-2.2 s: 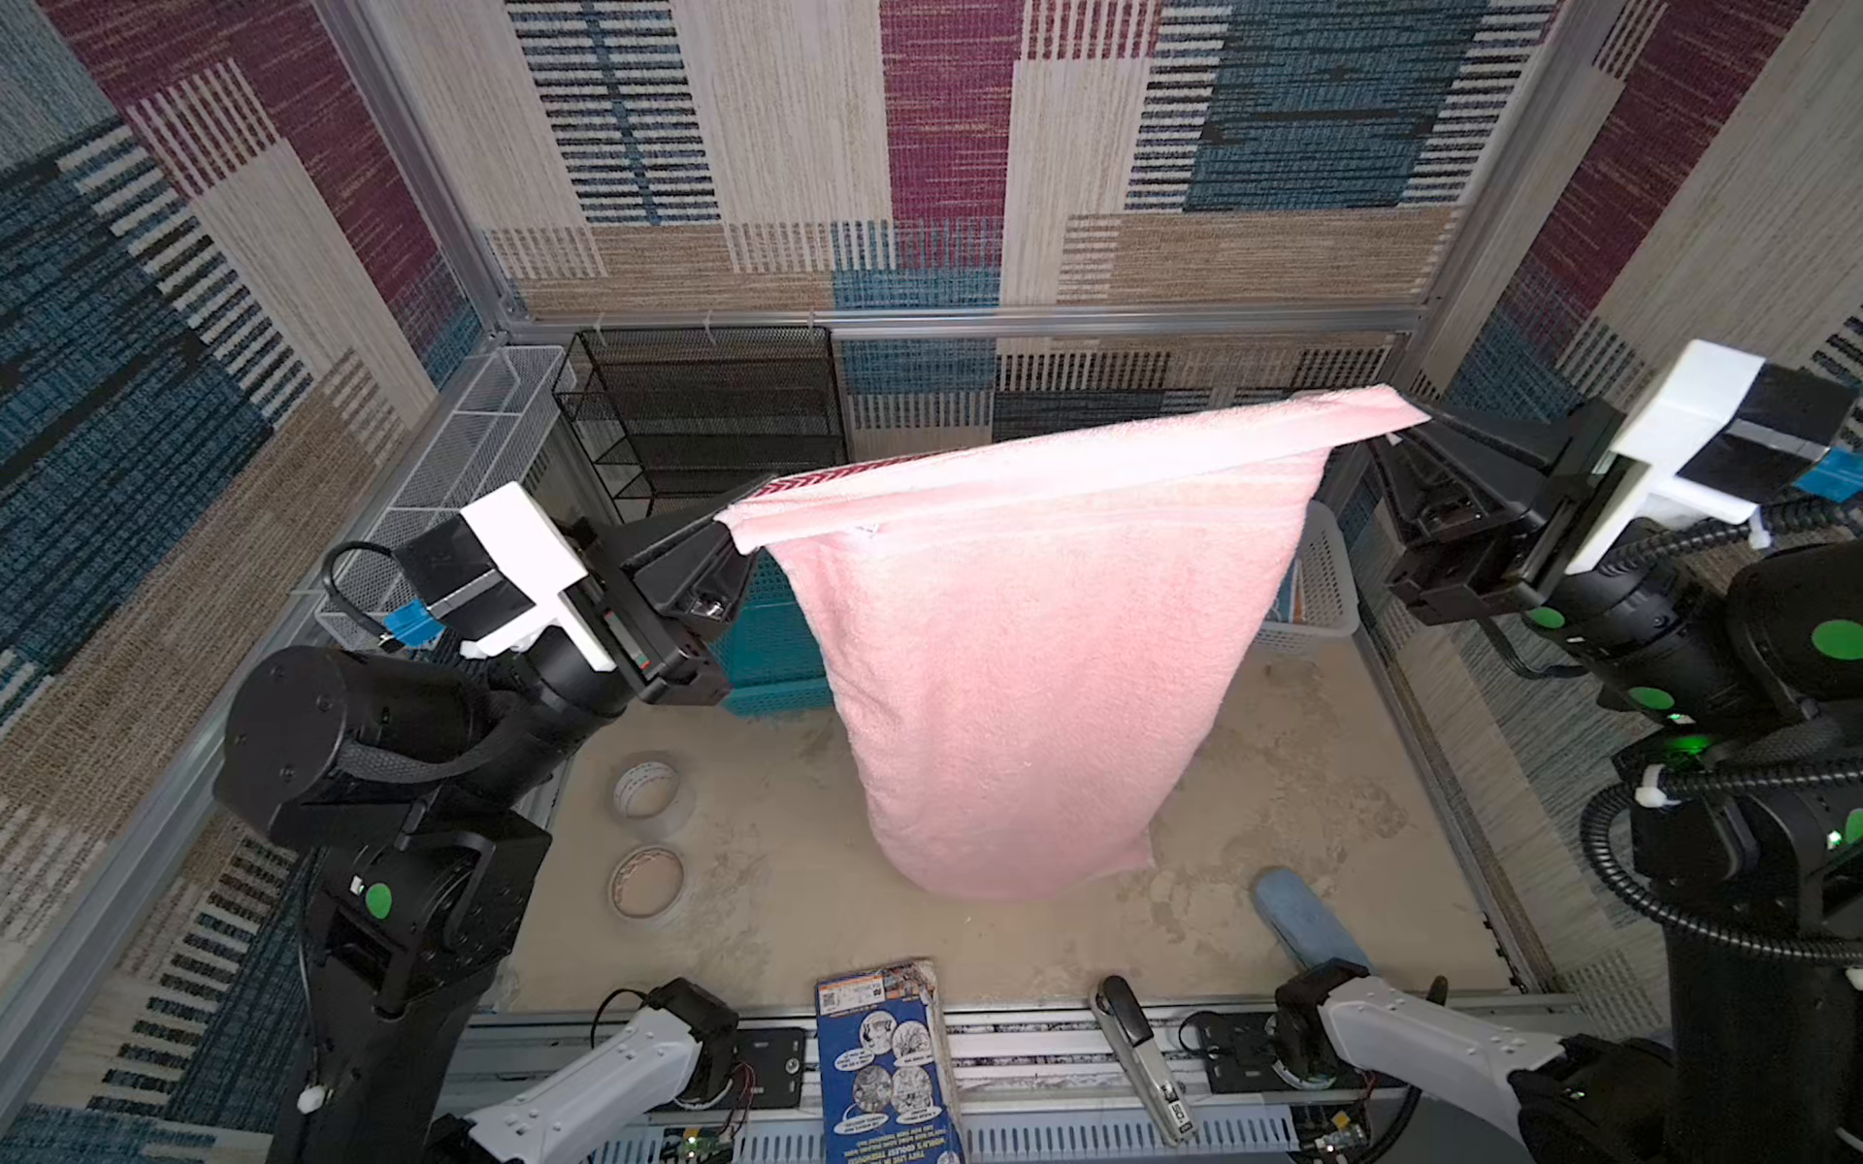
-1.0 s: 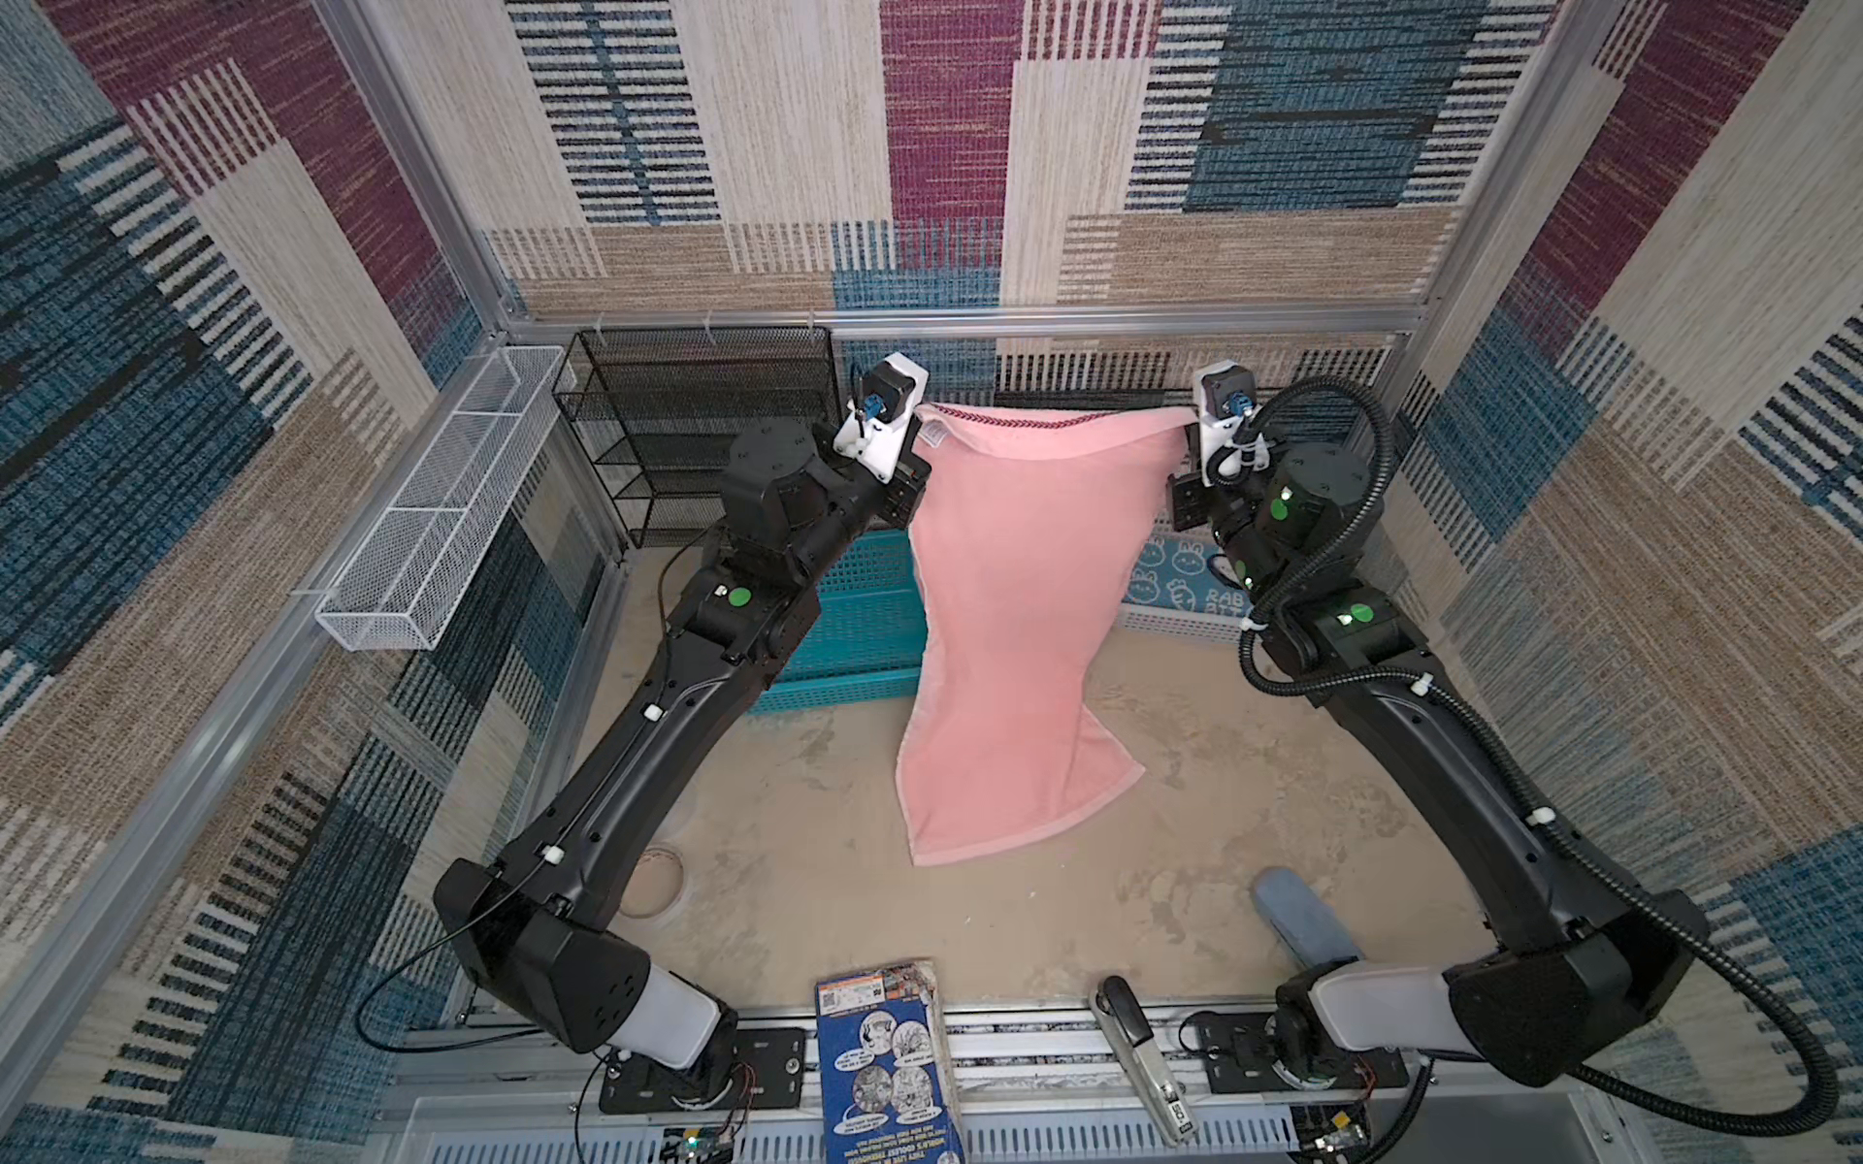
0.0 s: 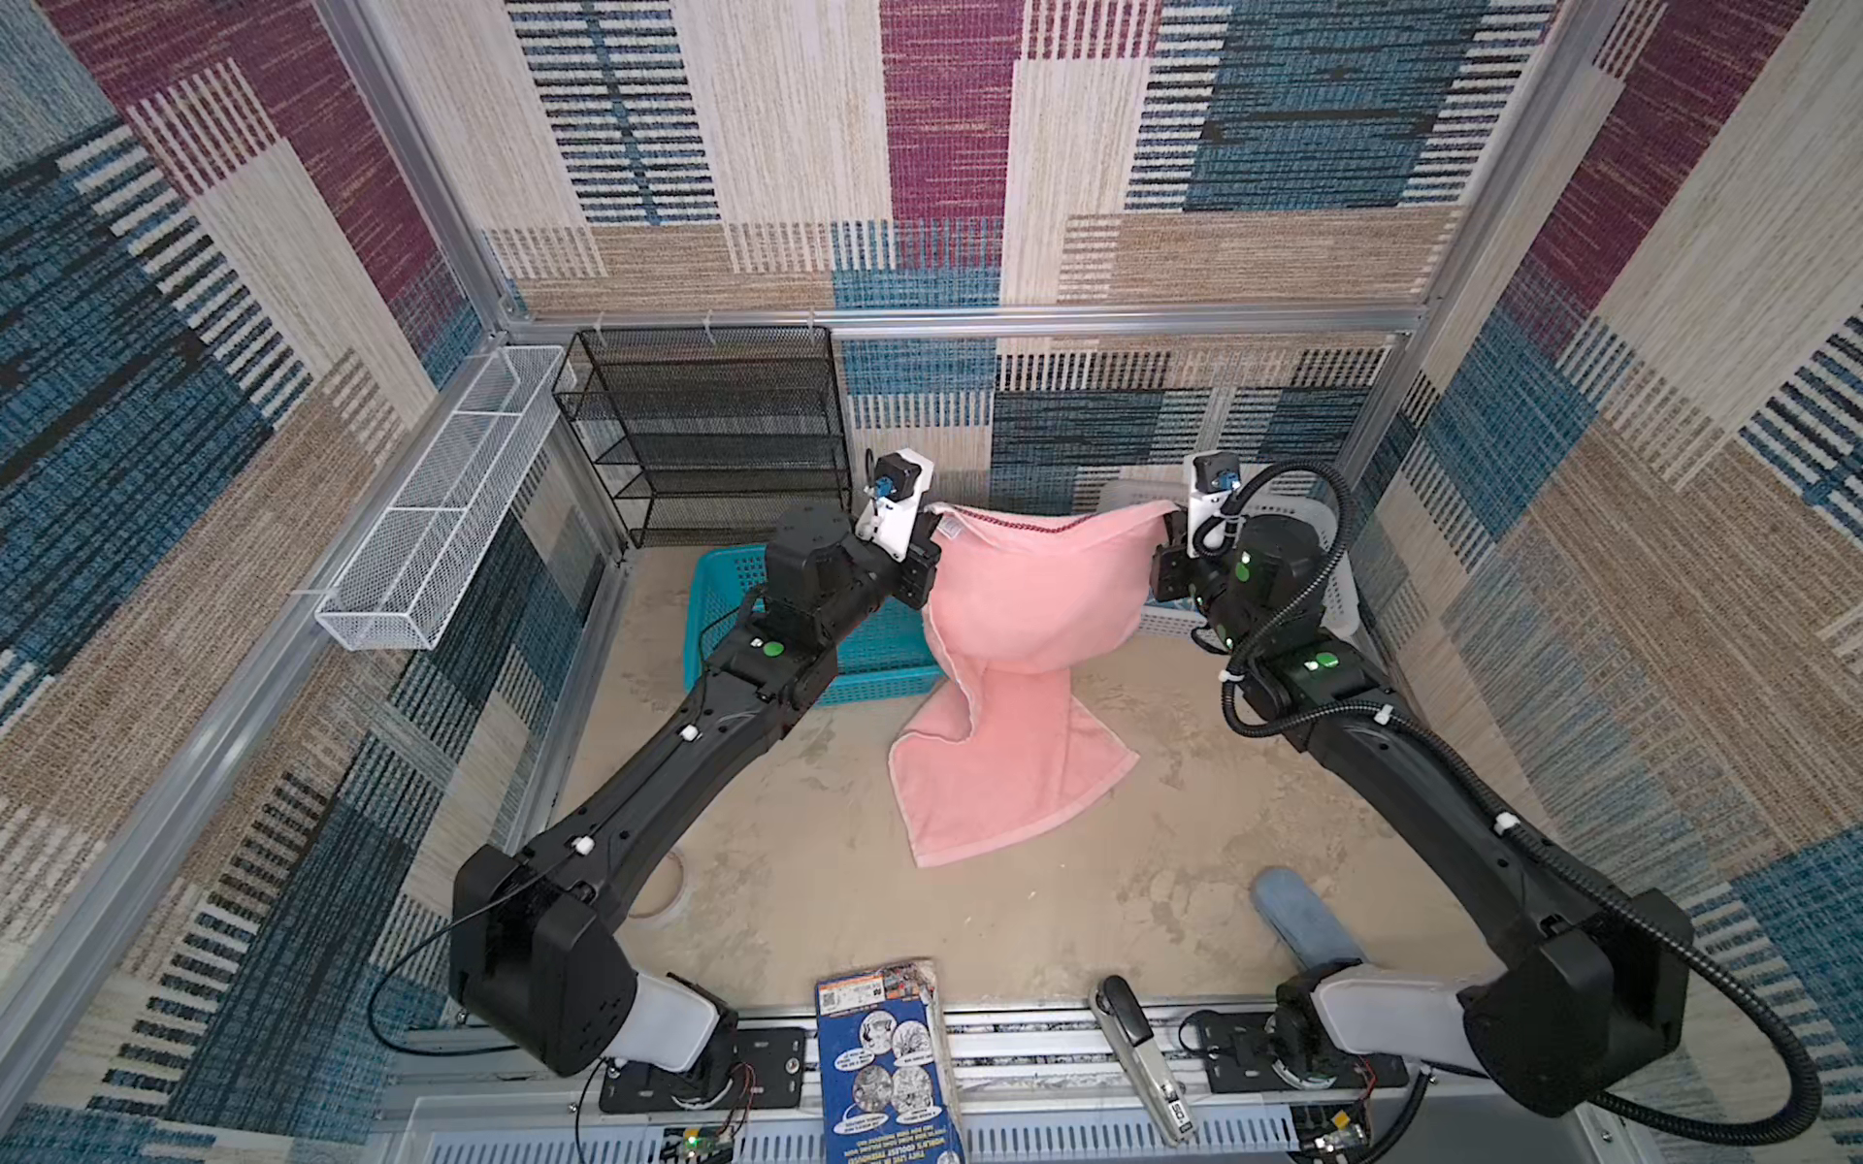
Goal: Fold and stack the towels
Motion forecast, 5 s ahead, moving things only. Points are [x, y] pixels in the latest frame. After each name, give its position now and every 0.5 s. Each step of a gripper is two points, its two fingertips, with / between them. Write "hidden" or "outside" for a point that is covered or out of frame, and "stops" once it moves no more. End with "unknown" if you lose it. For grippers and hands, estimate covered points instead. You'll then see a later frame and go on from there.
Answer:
pink towel: [1019, 672] [1019, 710] [1019, 721] [1017, 719] [1007, 721] [997, 727] [1002, 727] [1003, 720] [1002, 707] [1008, 684] [1018, 655]
teal plastic basket: [821, 614] [821, 613] [818, 611] [798, 612] [763, 617] [766, 617] [766, 617] [755, 619] [738, 622] stops
robot's left gripper: [939, 510]/[942, 512] [993, 574]/[995, 575] [989, 598]/[991, 599] [932, 608]/[934, 608] [874, 606]/[876, 606] [840, 618]/[842, 618] [942, 619]/[944, 619] [931, 646]/[933, 646] [896, 622]/[898, 623] [903, 543]/[905, 543] [879, 482]/[882, 483]
robot's right gripper: [1168, 509]/[1170, 509] [1116, 589]/[1117, 588] [1115, 607]/[1117, 607] [1111, 605]/[1112, 605] [1090, 617]/[1091, 617] [1036, 630]/[1037, 630] [1082, 609]/[1083, 609] [1088, 619]/[1089, 619] [1077, 611]/[1078, 611] [1134, 525]/[1136, 525] [1213, 444]/[1216, 443]

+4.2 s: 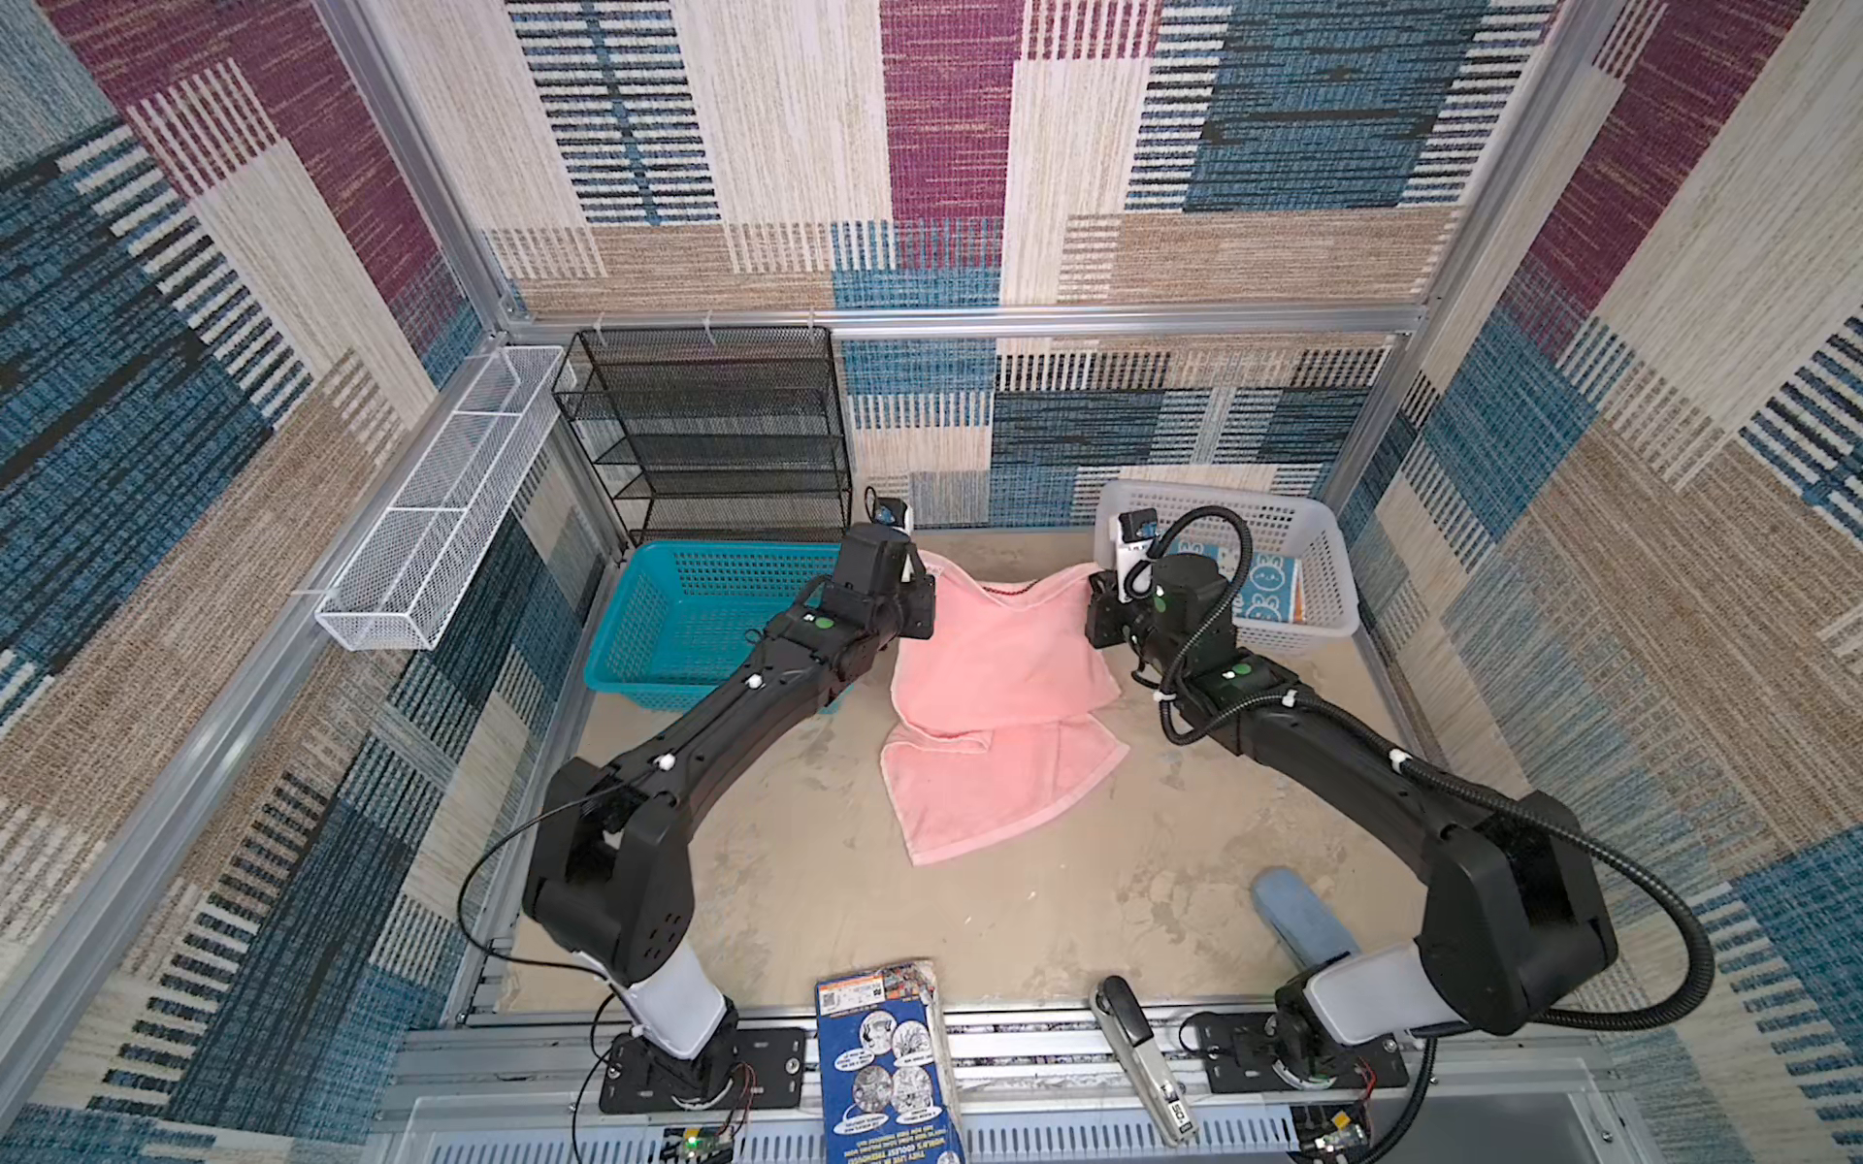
pink towel: [1001, 701] [1012, 672] [1023, 643] [1033, 614] [1031, 605] [1019, 633] [1011, 675] stops
robot's left gripper: [910, 586]/[912, 587] [893, 512]/[896, 513] [855, 487]/[858, 488] [826, 453]/[829, 454] [828, 432]/[831, 434] [865, 442]/[868, 443] [894, 481]/[897, 482] stops
robot's right gripper: [1094, 573]/[1095, 573] [1175, 479]/[1177, 478] [1241, 444]/[1243, 443] [1322, 415]/[1323, 413] [1292, 397]/[1295, 395] [1192, 424]/[1195, 423] [1137, 492]/[1139, 492] [1133, 513]/[1134, 513] [1165, 478]/[1167, 477] [1153, 492]/[1154, 491] [1145, 504]/[1147, 503]

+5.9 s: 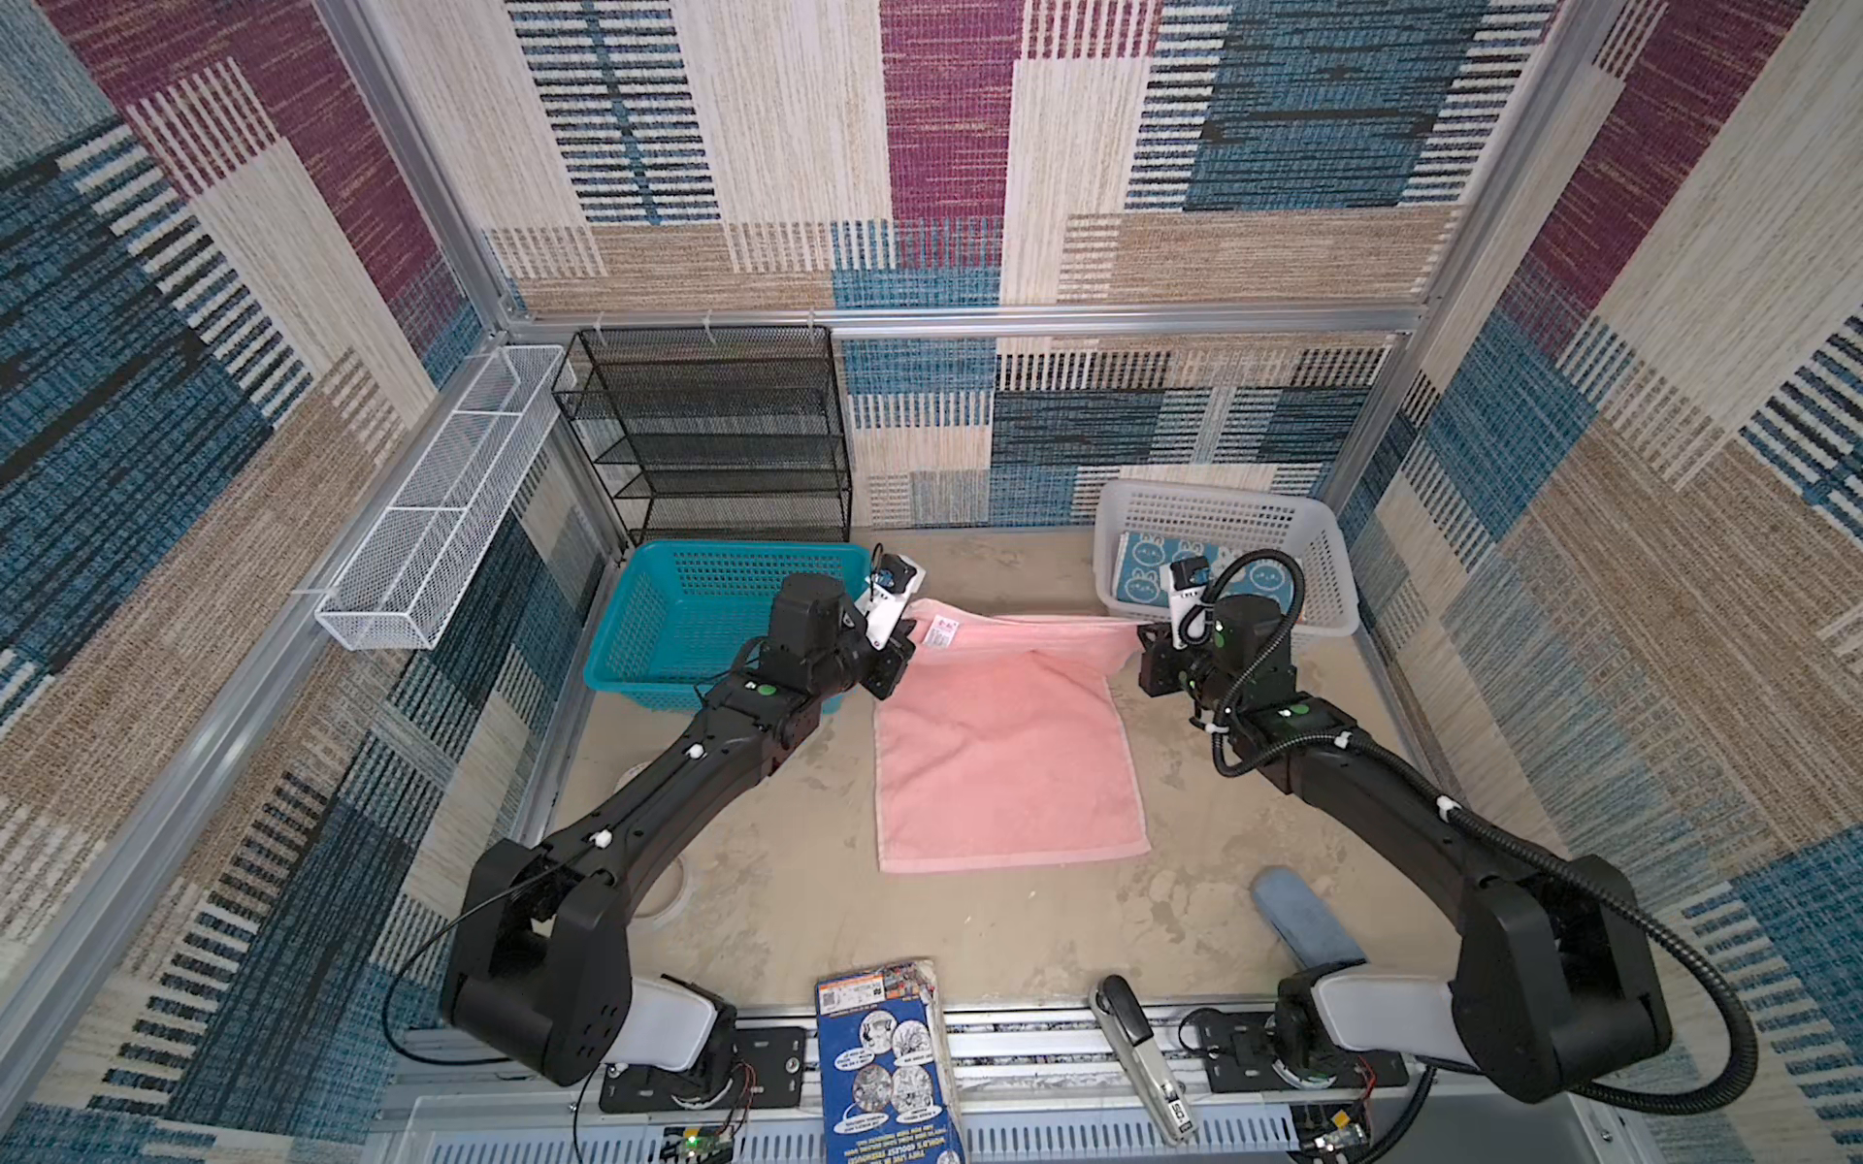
pink towel: [1007, 736] [1007, 744] [1007, 757] [1000, 766] stops
robot's left gripper: [908, 623]/[910, 625] [904, 696]/[905, 698] [909, 762]/[910, 763] [897, 791]/[899, 792] [890, 790]/[898, 793] [874, 786]/[884, 790] [867, 760]/[883, 764] [890, 693]/[919, 698] [884, 669]/[925, 673] stops
robot's right gripper: [1143, 628]/[1144, 628] [1138, 703]/[1139, 703] [1129, 775]/[1130, 775] [1107, 830]/[1112, 830] [1094, 837]/[1112, 836] [1095, 839]/[1116, 836] [1094, 809]/[1127, 807] [1089, 735]/[1134, 739] [1096, 672]/[1146, 682] [1081, 639]/[1117, 647] [1086, 641]/[1098, 644]

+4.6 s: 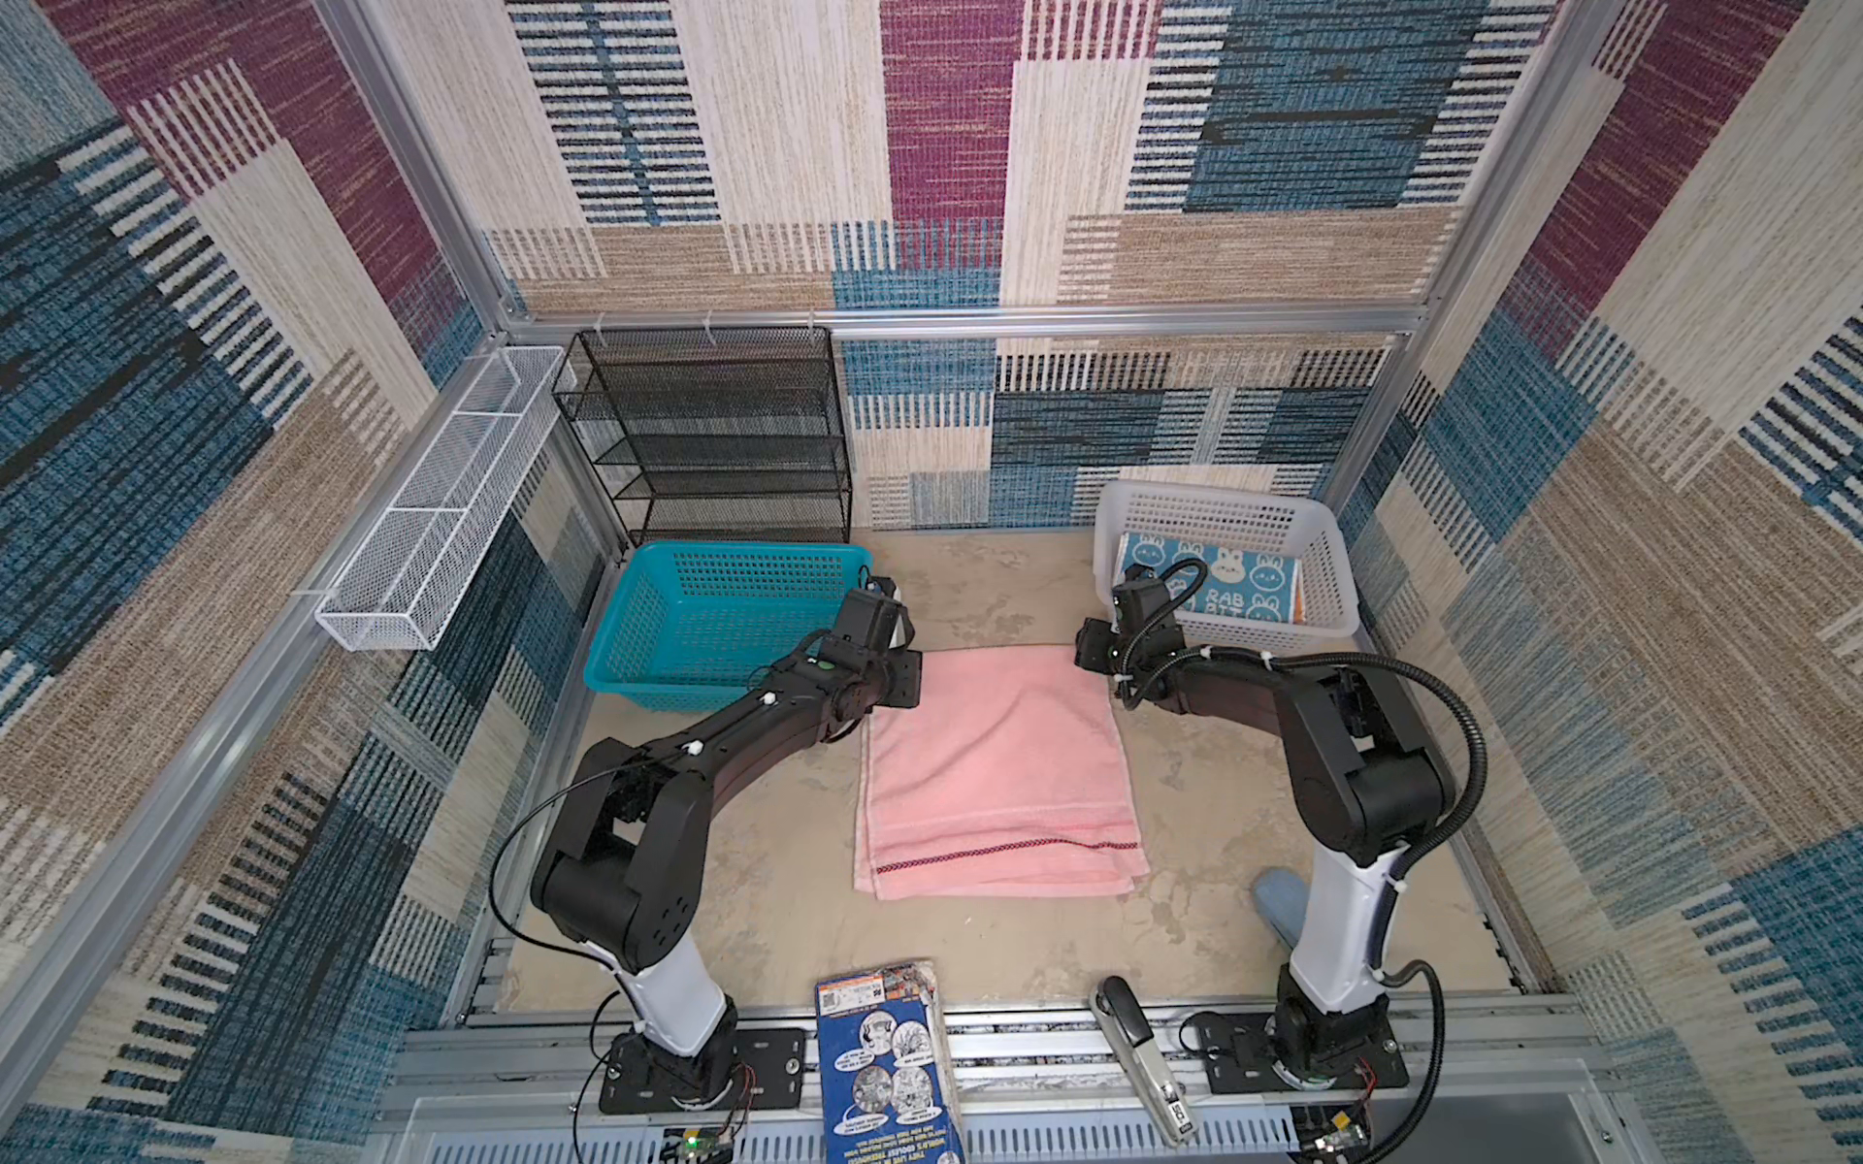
pink towel: [996, 774] [996, 774] [1008, 780] [1017, 785] [1019, 789] [1019, 788] [1021, 775] [1026, 730] [1022, 732] [1021, 750] [1017, 762]
robot's left gripper: [878, 670]/[917, 673] [877, 675]/[916, 677] [896, 658]/[932, 662] [930, 641]/[957, 644] [918, 645]/[943, 648] [931, 650]/[934, 650] [935, 622]/[937, 623] [934, 576]/[937, 577] [921, 609]/[924, 609] [906, 652]/[908, 653] [893, 693]/[895, 693]
robot's right gripper: [1081, 635]/[1116, 643] [1091, 644]/[1092, 644] [1129, 656]/[1130, 657] [1149, 675]/[1151, 675] [1156, 673]/[1157, 674] [1153, 670]/[1154, 671] [1159, 659]/[1160, 660] [1165, 609]/[1167, 610] [1153, 651]/[1154, 651] [1152, 701]/[1154, 701] [1126, 769]/[1127, 769]

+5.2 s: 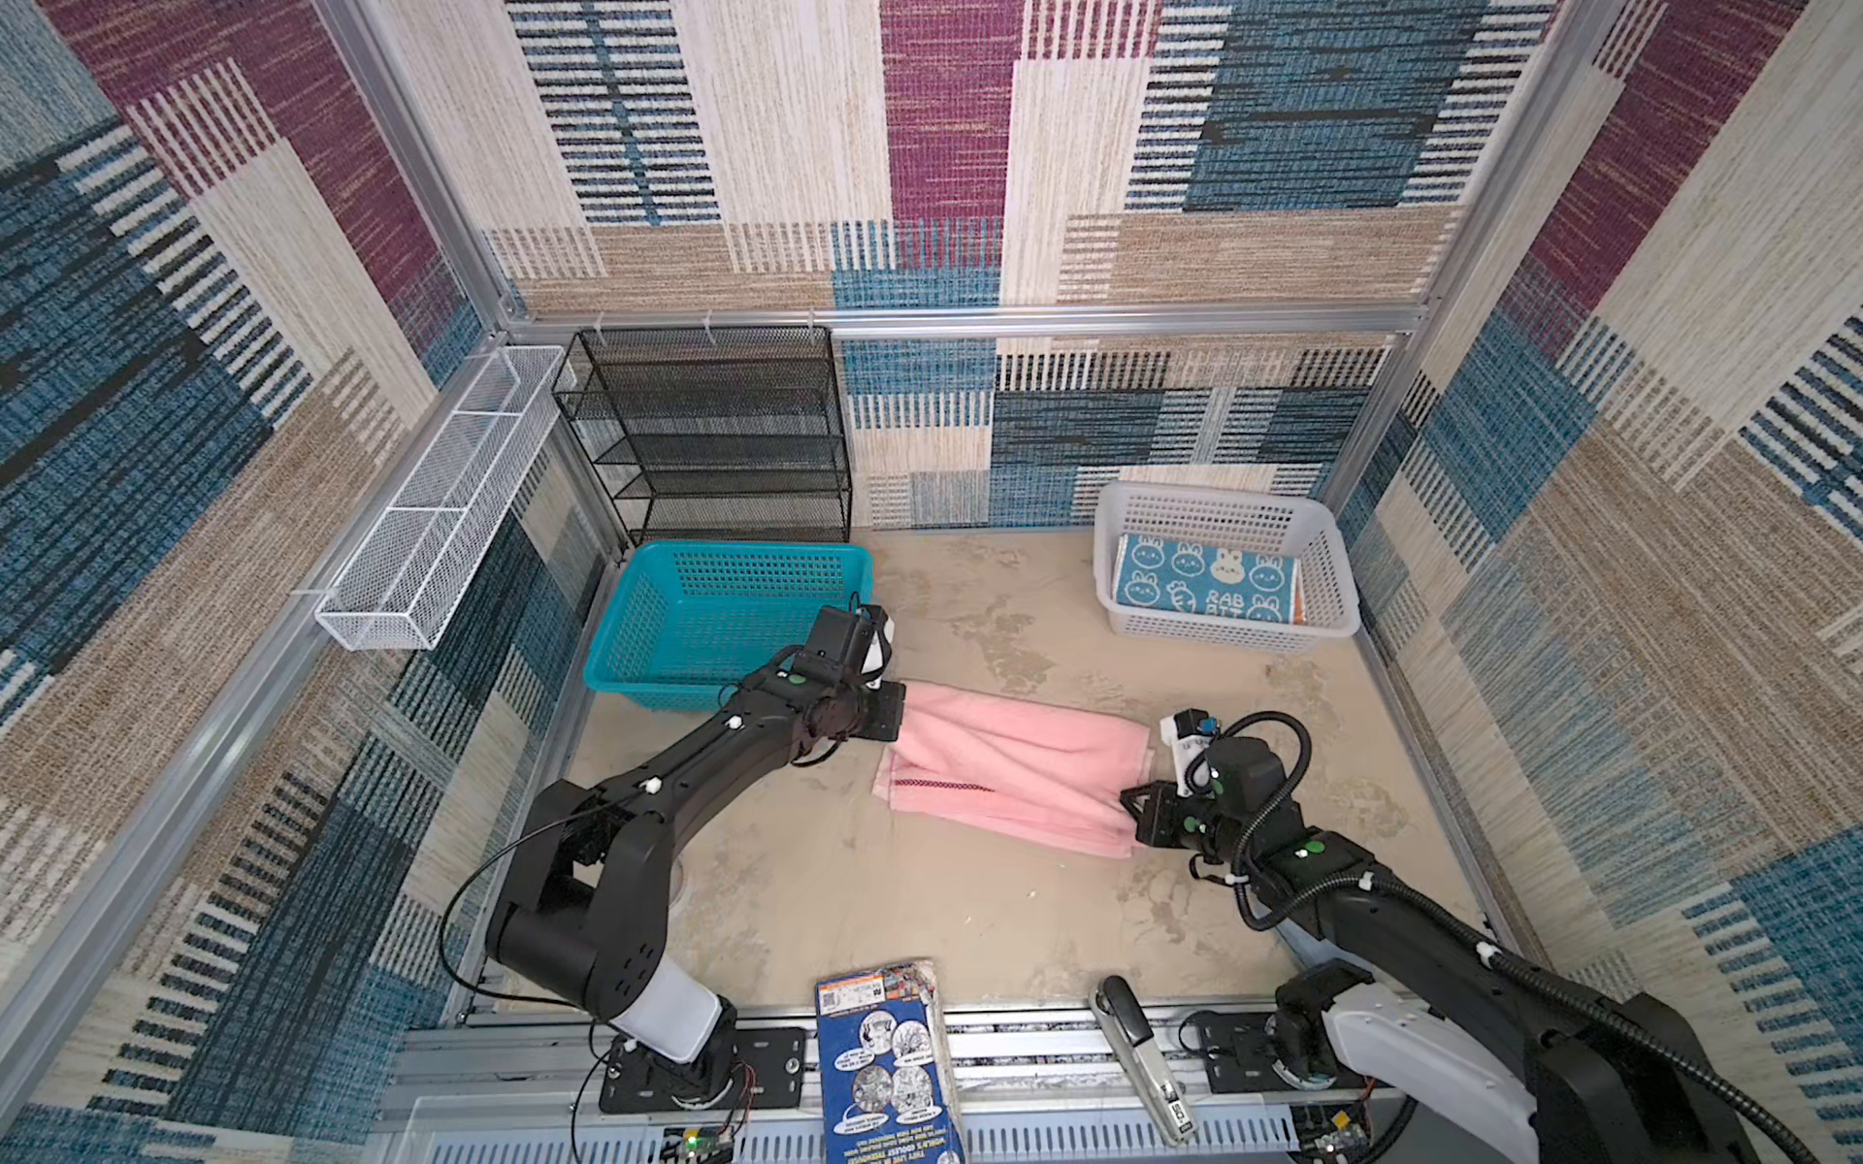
robot's left gripper: [888, 712]/[891, 712] [882, 750]/[887, 750] [875, 721]/[903, 724] [920, 724]/[944, 727] [931, 726]/[954, 729] [933, 731]/[956, 734] [934, 732]/[956, 734] [933, 734]/[955, 736] [931, 728]/[952, 730] [947, 751]/[969, 753] [944, 794]/[965, 796]
robot's right gripper: [1122, 797]/[1123, 797] [1119, 837]/[1132, 840] [1111, 808]/[1144, 815] [1105, 816]/[1131, 821] [1120, 848]/[1139, 853] [1120, 843]/[1148, 852] [1126, 850]/[1134, 852] [1142, 860]/[1143, 861] [1122, 833]/[1164, 847] [1122, 765]/[1184, 788] [1124, 776]/[1176, 797]

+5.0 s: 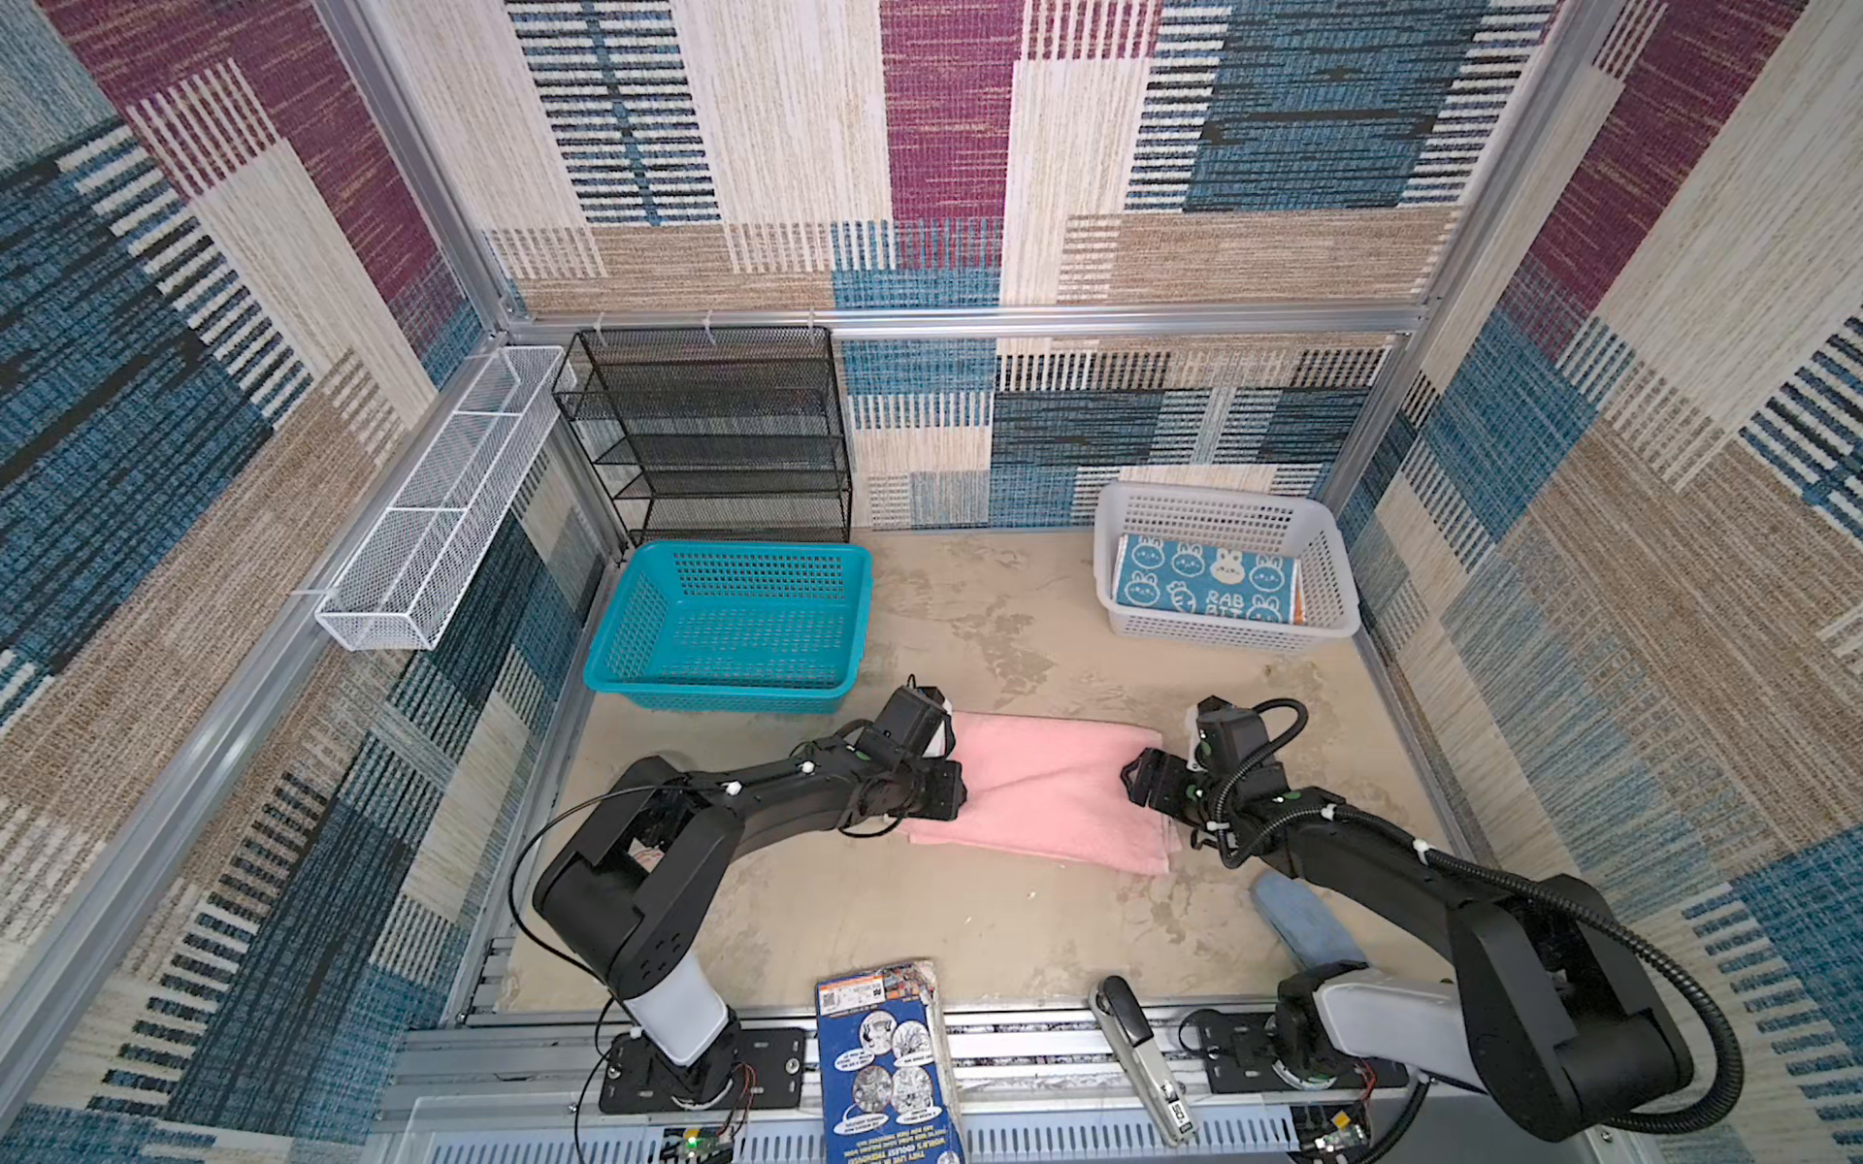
pink towel: [1039, 789] [1039, 786] [1030, 749] [1019, 645] [1045, 535] [1115, 539] [1179, 550] [1207, 568] stops
robot's left gripper: [944, 795]/[965, 797] [946, 793]/[966, 794] [924, 776]/[978, 781] [900, 745]/[969, 755] [882, 746]/[952, 756] [879, 746]/[949, 757] [877, 744]/[946, 755] [877, 743]/[946, 754] [870, 740]/[942, 750] [764, 727]/[845, 733] [698, 749]/[779, 742]
robot's right gripper: [1123, 776]/[1173, 796] [1112, 783]/[1133, 791] [1093, 726]/[1096, 727] [1057, 588]/[1061, 589] [1099, 476]/[1102, 476] [1182, 498]/[1186, 498] [1269, 540]/[1273, 541] [1283, 558]/[1305, 561] [1267, 546]/[1339, 558] [1202, 616]/[1275, 621] [1190, 690]/[1261, 692]

